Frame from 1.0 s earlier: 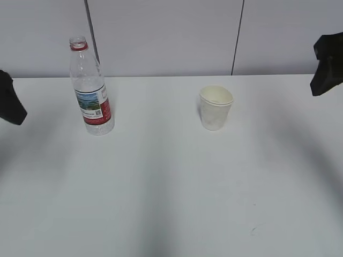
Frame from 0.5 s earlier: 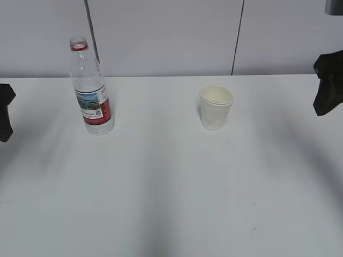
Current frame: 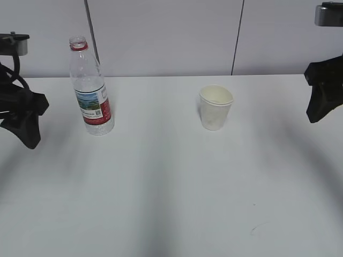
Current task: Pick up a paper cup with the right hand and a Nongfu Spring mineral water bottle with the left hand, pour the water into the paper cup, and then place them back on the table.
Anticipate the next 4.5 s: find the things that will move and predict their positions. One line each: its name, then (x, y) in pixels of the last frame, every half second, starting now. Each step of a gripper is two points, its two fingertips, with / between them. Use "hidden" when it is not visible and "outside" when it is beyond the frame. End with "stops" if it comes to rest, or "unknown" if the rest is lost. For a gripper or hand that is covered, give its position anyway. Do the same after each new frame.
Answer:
robot's left gripper: outside/(28, 139) outside/(27, 134) outside outside stops
robot's right gripper: (315, 114)/outside (313, 113)/outside outside outside outside stops

